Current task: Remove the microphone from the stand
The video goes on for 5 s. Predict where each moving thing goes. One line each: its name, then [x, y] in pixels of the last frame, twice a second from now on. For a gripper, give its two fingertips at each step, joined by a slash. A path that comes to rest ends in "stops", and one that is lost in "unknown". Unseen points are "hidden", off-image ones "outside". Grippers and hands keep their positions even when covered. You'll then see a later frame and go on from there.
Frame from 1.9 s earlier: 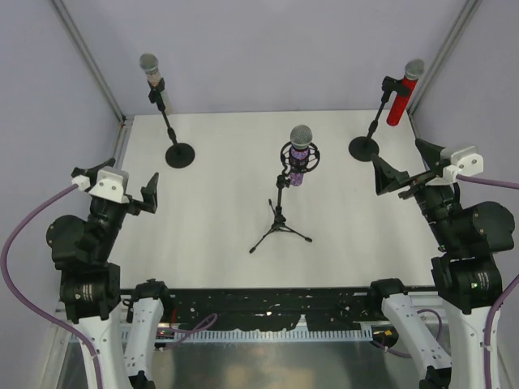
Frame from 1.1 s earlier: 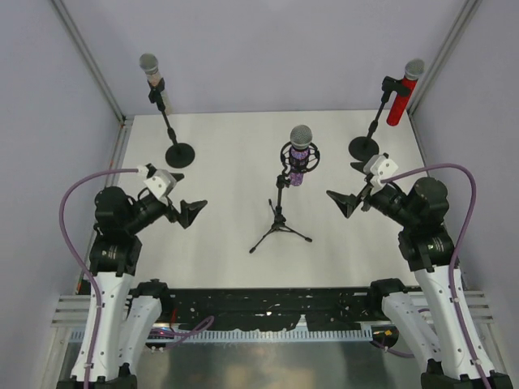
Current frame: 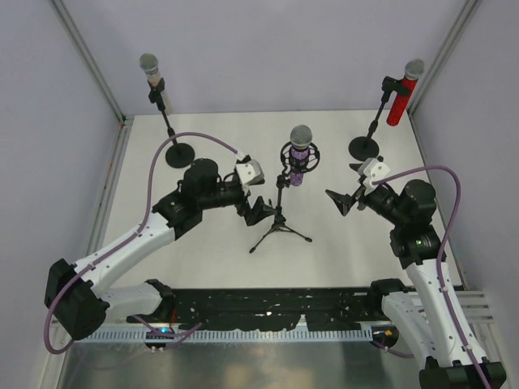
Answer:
purple glitter microphone: [299, 155] [299, 155] [301, 154] [298, 160] [294, 166] [290, 170] [285, 172] stops
black tripod stand with shock mount: [285, 195] [285, 195] [285, 195] [280, 198] [274, 202] [268, 205] [264, 206] stops
robot's left gripper: [265, 182]/[277, 209] [273, 176]/[285, 193] [281, 185]/[285, 190] [279, 188]/[281, 191] [270, 195]/[271, 198] [264, 196]/[264, 198] [260, 185]/[260, 203] [249, 176]/[254, 208] [238, 173]/[247, 205] [247, 160]/[255, 191] [254, 166]/[262, 195]
robot's right gripper: [327, 189]/[349, 165] [330, 184]/[354, 161] [332, 184]/[356, 161] [332, 184]/[356, 161] [331, 186]/[354, 163] [330, 187]/[353, 163] [330, 189]/[352, 165] [329, 190]/[351, 166] [327, 182]/[346, 153] [302, 169]/[315, 136] [286, 168]/[297, 135]

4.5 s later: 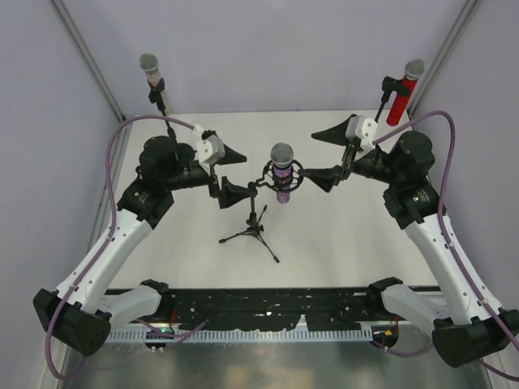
robot's left gripper: [247, 160]/[256, 191] [254, 166]/[262, 196] [257, 180]/[261, 196] [257, 182]/[260, 194] [257, 182]/[261, 194] [259, 181]/[262, 193] stops
robot's right gripper: [300, 168]/[312, 135] [285, 169]/[296, 135] [276, 172]/[286, 141] [274, 171]/[280, 150] [276, 169]/[281, 154] [279, 169]/[284, 154] [278, 166]/[285, 151] [279, 163]/[287, 149] [279, 160]/[287, 146] [278, 164]/[285, 149] [279, 160]/[286, 146]

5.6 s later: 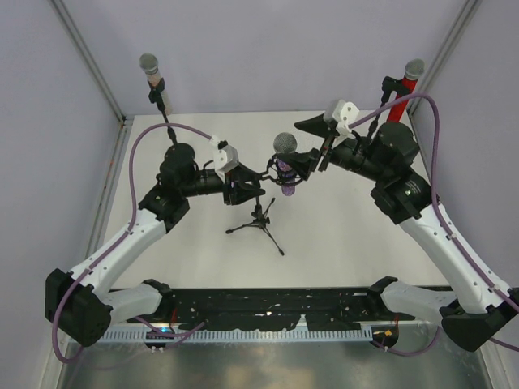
purple glitter microphone: [286, 164] [287, 163] [286, 163] [287, 162] [288, 157] [287, 157] [287, 159] [287, 159] [287, 159] [286, 157] [285, 150]
robot's right gripper: [278, 154]/[294, 125] [275, 165]/[292, 137] [279, 161]/[289, 144] [279, 163]/[287, 149] [279, 154]/[286, 138] [276, 160]/[287, 134] [277, 171]/[290, 141] [278, 165]/[291, 140] [277, 167]/[290, 143] [278, 162]/[286, 148] [277, 156]/[283, 140]

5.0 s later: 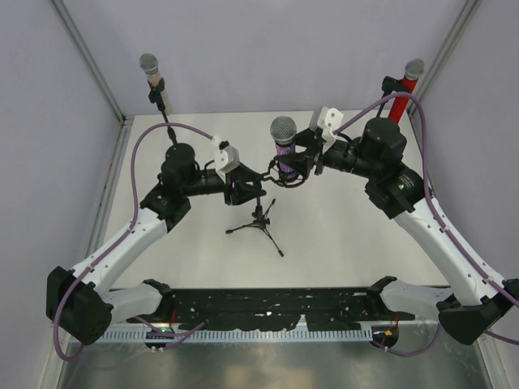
purple glitter microphone: [285, 149] [288, 131] [297, 118] [306, 118] [314, 123] [307, 138] [300, 152] [282, 165] [280, 170] stops
black tripod stand with shock mount: [267, 202] [268, 201] [268, 200] [268, 200] [269, 199] [259, 199] [248, 198] [231, 191] stops
robot's left gripper: [263, 178]/[266, 190] [263, 178]/[266, 190] [263, 178]/[266, 190] [258, 180]/[266, 207] [261, 184]/[269, 208] [271, 184]/[272, 187] [252, 192]/[253, 195] [229, 185]/[231, 189] stops
robot's right gripper: [277, 156]/[283, 140] [278, 140]/[285, 122] [286, 124]/[296, 108] [302, 116]/[316, 104] [306, 124]/[318, 114] [308, 144]/[318, 135] [293, 153]/[301, 144] [269, 166]/[275, 156] [270, 173]/[276, 164] [269, 177]/[278, 163] [266, 178]/[279, 158]

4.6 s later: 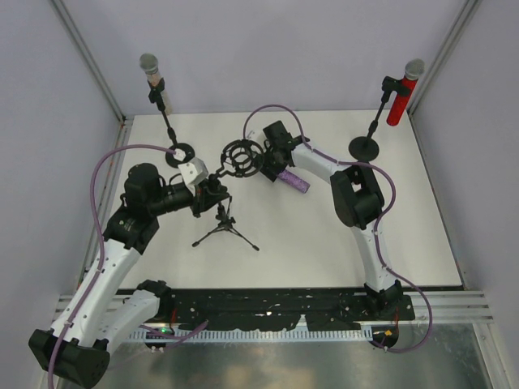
black tripod stand with shock mount: [229, 193] [230, 194] [240, 197] [249, 201] [255, 203] [255, 202] [254, 201] [255, 202] [256, 202] [258, 202] [261, 205]
robot's left gripper: [227, 189]/[229, 192] [230, 189]/[231, 192] [250, 197]/[251, 200] [254, 198]/[256, 206] [242, 185]/[250, 217] [238, 200]/[247, 227] [243, 209]/[248, 224] [245, 212]/[248, 224] [246, 204]/[252, 225] [248, 205]/[254, 220] [255, 213]/[256, 221]
robot's right gripper: [268, 178]/[279, 162] [266, 170]/[279, 148] [285, 190]/[297, 165] [284, 205]/[290, 179] [276, 216]/[279, 190] [261, 215]/[264, 189] [261, 216]/[263, 190] [262, 226]/[261, 199] [267, 227]/[266, 199] [274, 214]/[276, 188] [277, 210]/[278, 184]

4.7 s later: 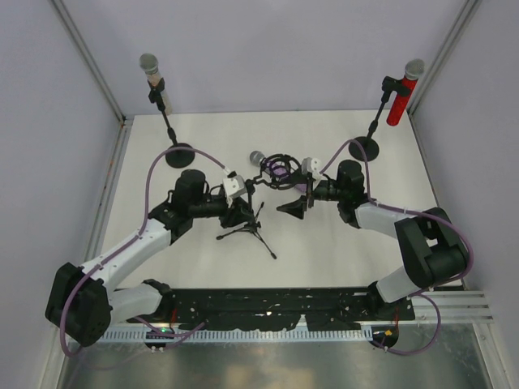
black tripod stand with shock mount: [259, 203] [264, 208] [268, 212] [268, 212] [267, 211] [266, 210] stops
robot's left gripper: [252, 210]/[254, 217] [258, 217]/[258, 224] [260, 209]/[259, 233] [242, 202]/[247, 229] [244, 201]/[249, 227] [245, 202]/[251, 225] [245, 201]/[251, 216] [249, 209]/[251, 213] [251, 214]/[252, 216] [251, 211]/[254, 220] [238, 188]/[246, 207]
robot's right gripper: [277, 208]/[280, 182] [274, 215]/[274, 189] [264, 225]/[261, 201] [258, 226]/[255, 204] [256, 223]/[254, 212] [254, 217]/[254, 211] stops

